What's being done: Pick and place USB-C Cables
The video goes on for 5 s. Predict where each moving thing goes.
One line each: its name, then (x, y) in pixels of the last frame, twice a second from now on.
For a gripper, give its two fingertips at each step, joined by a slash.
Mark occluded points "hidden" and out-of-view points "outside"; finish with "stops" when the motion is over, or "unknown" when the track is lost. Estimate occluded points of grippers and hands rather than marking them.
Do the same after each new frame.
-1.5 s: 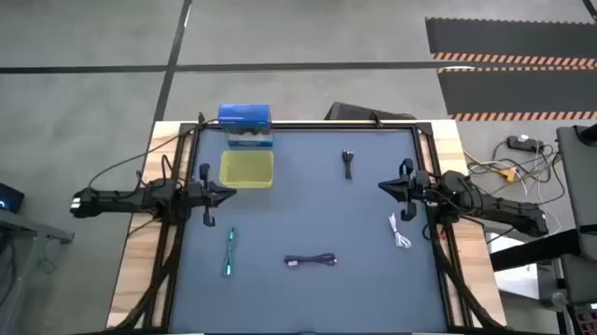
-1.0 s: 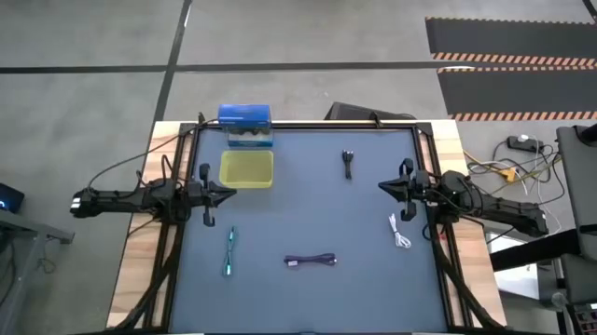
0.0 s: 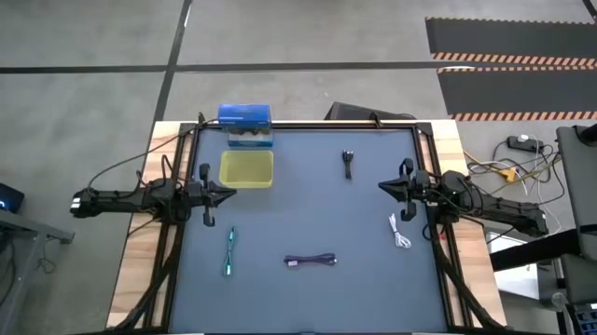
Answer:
robot's left gripper: (236, 192)/(236, 192) (236, 192)/(236, 192) (236, 192)/(236, 192) (236, 192)/(236, 192) (236, 192)/(236, 192) (236, 192)/(236, 192) (236, 192)/(236, 192) (229, 184)/(229, 184) (221, 188)/(221, 188) (227, 180)/(227, 180) (231, 175)/(231, 175)
robot's right gripper: (376, 188)/(376, 188) (376, 188)/(376, 188) (376, 188)/(376, 188) (376, 188)/(376, 188) (376, 188)/(376, 188) (376, 188)/(376, 188) (376, 188)/(376, 188) (376, 187)/(376, 187) (380, 178)/(380, 178) (383, 170)/(383, 170) (366, 169)/(366, 169)

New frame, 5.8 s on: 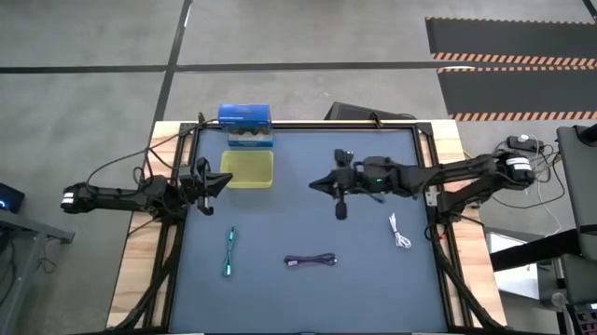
purple bundled cable: (311, 260) (311, 260) (311, 260) (311, 260) (311, 260) (311, 260) (311, 260) (306, 259) (286, 246) (265, 232) (249, 193)
robot's left gripper: (232, 176)/(232, 176) (232, 176)/(232, 176) (234, 177)/(234, 177) (234, 177)/(234, 177) (237, 178)/(237, 178) (239, 179)/(239, 179) (231, 172)/(231, 172) (230, 171)/(230, 171) (229, 171)/(229, 171) (227, 169)/(227, 169) (197, 153)/(197, 153)
robot's right gripper: (309, 186)/(309, 186) (306, 220)/(306, 220) (318, 246)/(318, 246) (313, 255)/(313, 255) (305, 261)/(305, 253) (303, 263)/(303, 252) (314, 263)/(314, 255) (304, 256)/(304, 255) (290, 235)/(290, 234) (271, 234)/(271, 234) (254, 190)/(254, 189)

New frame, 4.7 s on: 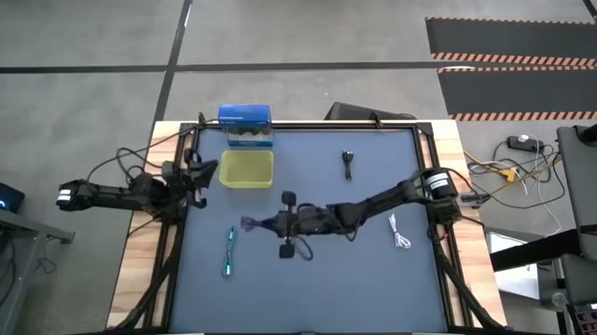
purple bundled cable: (257, 224) (244, 172) (244, 136) (248, 134) (243, 134) (248, 136) (250, 145) (255, 151) (257, 153) (262, 161) (259, 166)
robot's left gripper: (217, 161)/(217, 161) (197, 153)/(197, 153) (188, 151)/(188, 151) (183, 150)/(183, 150) stops
robot's right gripper: (260, 224)/(260, 223) (251, 175)/(251, 174) (254, 146)/(255, 145) (255, 141)/(255, 140) (251, 138)/(252, 138) (257, 136)/(257, 135) (254, 149)/(254, 149) (263, 156)/(264, 154) (264, 156)/(265, 154) (268, 162)/(269, 159) (265, 162)/(267, 156)

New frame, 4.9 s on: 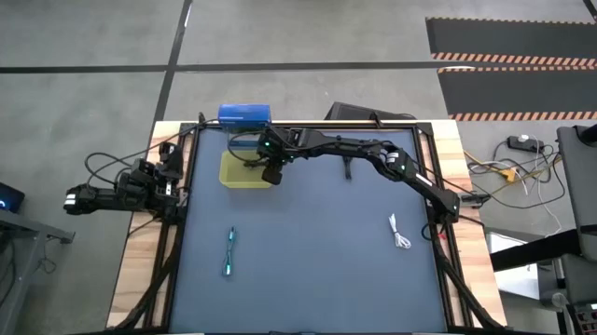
robot's left gripper: (181, 148)/(181, 148) (183, 149)/(183, 149) (209, 159)/(209, 159) (230, 176)/(230, 176) (242, 182)/(242, 182) (249, 182)/(249, 182) (269, 194)/(269, 194) (280, 239)/(280, 239) (242, 255)/(242, 255) (235, 252)/(236, 252) (227, 248)/(235, 252)
robot's right gripper: (266, 163)/(268, 157) (268, 164)/(269, 159) (285, 212)/(285, 207) (294, 237)/(293, 234) (299, 235)/(299, 232) (318, 205)/(318, 202) (338, 178)/(338, 175) (345, 176)/(345, 173) stops

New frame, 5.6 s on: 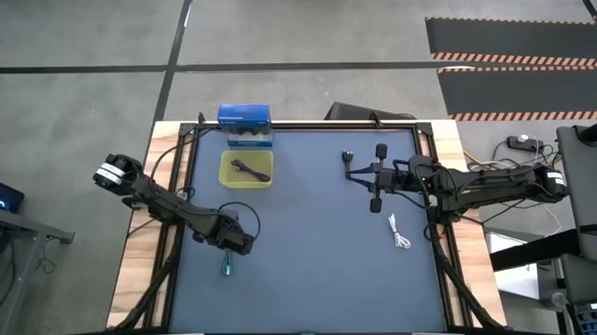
teal bundled cable: (229, 251) (229, 251) (230, 253) (243, 258) (254, 249) (248, 227) (246, 200) (246, 171) (245, 157) stops
robot's left gripper: (230, 246)/(240, 248) (234, 247)/(237, 248) (238, 248)/(239, 248) (253, 257)/(254, 258) (266, 247)/(266, 248) (257, 225)/(257, 226) (253, 195)/(253, 196) (259, 171)/(258, 172) (258, 156)/(257, 157) stops

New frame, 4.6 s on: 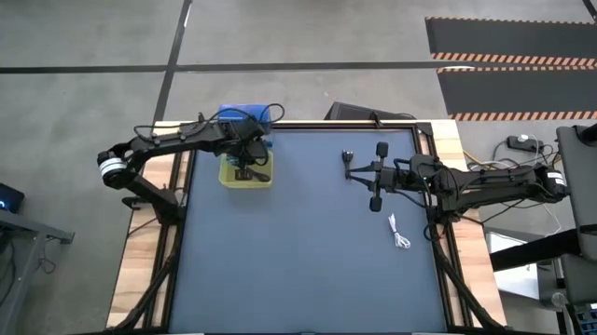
teal bundled cable: (246, 156) (247, 160) (245, 163) (244, 165) (244, 165) (244, 165) (246, 168) stops
robot's left gripper: (258, 156)/(258, 157) (260, 156)/(260, 157) (257, 161)/(257, 162) (254, 164)/(254, 165) (256, 163)/(256, 164) (257, 162)/(257, 164) (257, 159)/(257, 163) (263, 156)/(264, 161) (267, 182)/(268, 187) (265, 187)/(265, 192) (264, 189)/(264, 194)
robot's right gripper: (347, 174)/(347, 171) (347, 174)/(347, 171) (347, 175)/(347, 171) (347, 175)/(347, 171) (347, 175)/(347, 171) (347, 175)/(347, 171) (347, 175)/(347, 171) (347, 176)/(347, 173) (340, 181)/(340, 178) (333, 182)/(334, 180) (334, 166)/(336, 164)

